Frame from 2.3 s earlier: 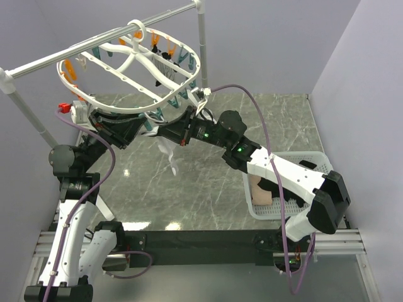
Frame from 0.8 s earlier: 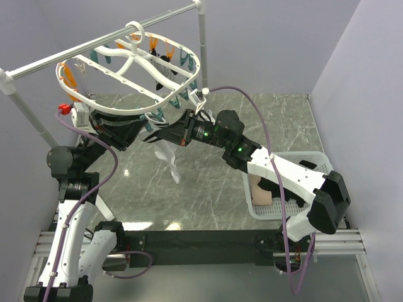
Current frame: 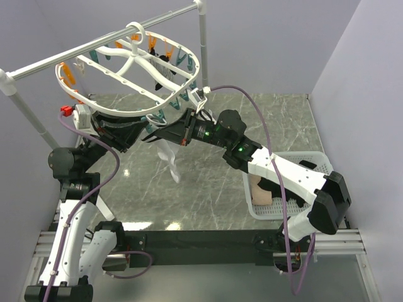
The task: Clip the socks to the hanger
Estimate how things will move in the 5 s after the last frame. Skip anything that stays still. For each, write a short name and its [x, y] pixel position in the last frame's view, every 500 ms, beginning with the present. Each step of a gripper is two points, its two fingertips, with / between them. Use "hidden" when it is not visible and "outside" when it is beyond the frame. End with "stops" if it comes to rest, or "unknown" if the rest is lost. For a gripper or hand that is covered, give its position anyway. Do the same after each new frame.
white oval clip hanger: [128, 73] [133, 72] [138, 70] [142, 69] stops
white sock with black stripes: [166, 154] [165, 153] [165, 152] [162, 150] [148, 141] [158, 145] stops
robot's left gripper: [144, 116]/[147, 120] [144, 116]/[147, 120] [141, 114]/[149, 123] [134, 113]/[146, 123] [126, 114]/[141, 120] [122, 124]/[139, 129] [127, 142]/[143, 145] [127, 143]/[143, 146] [122, 136]/[139, 138] [110, 122]/[128, 121] [104, 116]/[121, 115]
robot's right gripper: [155, 132]/[155, 132] [154, 130]/[154, 130] [154, 130]/[154, 130] [156, 131]/[157, 130] [169, 130]/[176, 124] [210, 134]/[228, 124] [223, 152]/[243, 144] [219, 150]/[239, 143] [209, 147]/[229, 139] [208, 144]/[228, 137] [210, 139]/[230, 133]

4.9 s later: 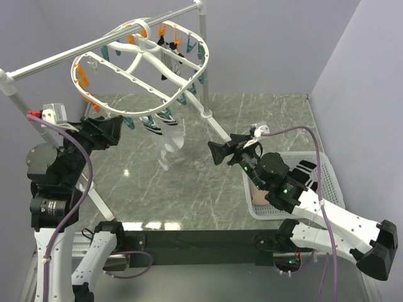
white oval clip hanger: [140, 67] [140, 65] [140, 64] [144, 63] [149, 62] [150, 60] [152, 55] [152, 55] [153, 61] [153, 63] [152, 65]
white sock with black stripes: [159, 143] [156, 143] [168, 138] [183, 133] [202, 122] [196, 123] [200, 113] [199, 113] [204, 124] [205, 117] [207, 111]
white sock with black stripes: [172, 133] [170, 135] [181, 128] [194, 122] [206, 114] [201, 114] [205, 107] [207, 110] [211, 114] [212, 110] [214, 107]
robot's left gripper: [103, 117]/[121, 115] [110, 110]/[126, 110] [122, 109]/[135, 111] [147, 112]/[157, 117] [177, 114]/[187, 121] [143, 115]/[158, 119] [100, 121]/[119, 115] [117, 117]/[137, 115] [129, 117]/[148, 119] [150, 111]/[167, 116] [155, 108]/[166, 109]
robot's right gripper: [209, 141]/[230, 134] [211, 132]/[232, 127] [206, 128]/[228, 120] [195, 127]/[216, 112] [188, 115]/[210, 100] [182, 104]/[205, 94] [189, 99]/[214, 92] [205, 84]/[229, 79] [207, 79]/[230, 72] [210, 95]/[227, 79] [191, 121]/[202, 107]

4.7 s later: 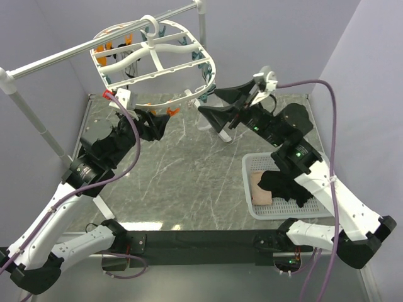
white sock with black stripes: [205, 111] [208, 111] [210, 112] [211, 111] [211, 111] [211, 111] [212, 111] [212, 111] [211, 110] [216, 114] [212, 109]
white sock with black stripes: [212, 108] [215, 107] [216, 107] [218, 106] [218, 106] [218, 106] [218, 106] [218, 105] [217, 102] [223, 105] [219, 103]
robot's left gripper: [153, 110]/[168, 115] [155, 107]/[165, 108] [157, 106]/[164, 107] [158, 105]/[165, 106] [158, 105]/[164, 106] [158, 105]/[163, 105] [157, 105]/[162, 105] [160, 107]/[165, 107] [166, 106]/[170, 107] stops
robot's right gripper: [199, 105]/[214, 90] [187, 131]/[195, 116] [172, 134]/[178, 123] [160, 129]/[167, 120] [158, 118]/[163, 112] [157, 117]/[161, 113] [189, 128]/[200, 116] [247, 136]/[262, 138] [294, 155]/[308, 168] [310, 167]/[318, 178] [319, 161]/[323, 171]

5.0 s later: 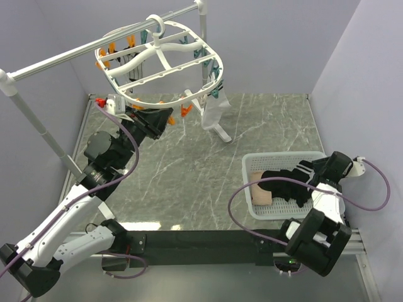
white sock with black stripes: [212, 109] [215, 115] [213, 113] [213, 113] [213, 114] [215, 115] [215, 114] [215, 113] [218, 110] [218, 104] [220, 101]
white sock with black stripes: [219, 103] [220, 106] [219, 104] [219, 105] [219, 105] [221, 106] [221, 105] [222, 104] [225, 101] [224, 98] [225, 96]
black sock with white stripes: [292, 179] [294, 178] [295, 178] [296, 174] [292, 161] [282, 145] [271, 141] [259, 138] [227, 149] [194, 146] [203, 150]
black sock with white stripes: [285, 187] [287, 186] [288, 185] [290, 185] [285, 181] [278, 178] stops
robot's left gripper: [167, 107]/[171, 108] [165, 107]/[169, 108] [164, 107]/[168, 108] [163, 107]/[167, 108] [164, 107]/[167, 108] [165, 108]/[169, 109] [167, 107]/[171, 108] [172, 106]/[176, 107] [180, 107]/[184, 109] [183, 110]/[188, 111] [187, 112]/[193, 112]
robot's right gripper: [319, 161]/[322, 170] [315, 163]/[317, 168] [316, 162]/[318, 167] [317, 164]/[317, 164] [314, 145]/[314, 145] [281, 116]/[281, 116] [274, 115]/[274, 115] [256, 114]/[256, 114] [218, 124]/[218, 124] [202, 121]/[202, 121] [198, 123]/[198, 123]

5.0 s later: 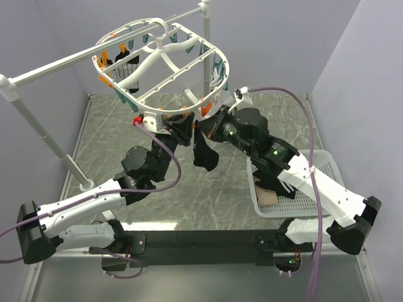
black sock with white stripes: [203, 150] [196, 144] [198, 143] [201, 139] [202, 137] [194, 137] [197, 138] [202, 137] [204, 136] [199, 134] [197, 134]
robot's left gripper: [188, 112]/[193, 113] [190, 112]/[196, 113] [192, 113]/[197, 114] [192, 113]/[197, 114] [192, 114]/[198, 115] [181, 110]/[198, 115] [160, 105]/[174, 107] [157, 117]/[171, 124] [156, 113]/[172, 116] [153, 108]/[168, 110] [153, 108]/[168, 109]
robot's right gripper: [198, 123]/[198, 123] [199, 123]/[199, 123] [198, 120]/[198, 120] [199, 118]/[199, 118] [199, 117]/[199, 117] [199, 116]/[199, 116] [200, 116]/[200, 116] [201, 113]/[201, 113] stops

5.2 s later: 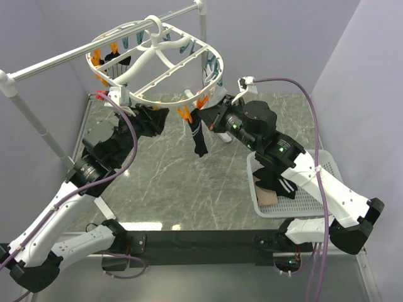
black sock with white stripes: [198, 134] [198, 134] [184, 137] [189, 135] [193, 135] [191, 132] [187, 135] stops
robot's left gripper: [155, 107]/[167, 108] [157, 107]/[163, 107] [159, 106]/[164, 107] [164, 106]/[169, 107] [166, 106]/[171, 107] [168, 108]/[173, 109] [167, 108]/[172, 109] [164, 108]/[169, 110] stops
robot's right gripper: [200, 111]/[200, 111] [200, 111]/[200, 111] [201, 115]/[214, 114] [281, 123]/[299, 132] [296, 168]/[305, 181] [296, 172]/[302, 184] [293, 176]/[299, 186] [292, 178]/[293, 180] [301, 166]/[301, 166] [290, 177]/[297, 187] [288, 179]/[292, 187]

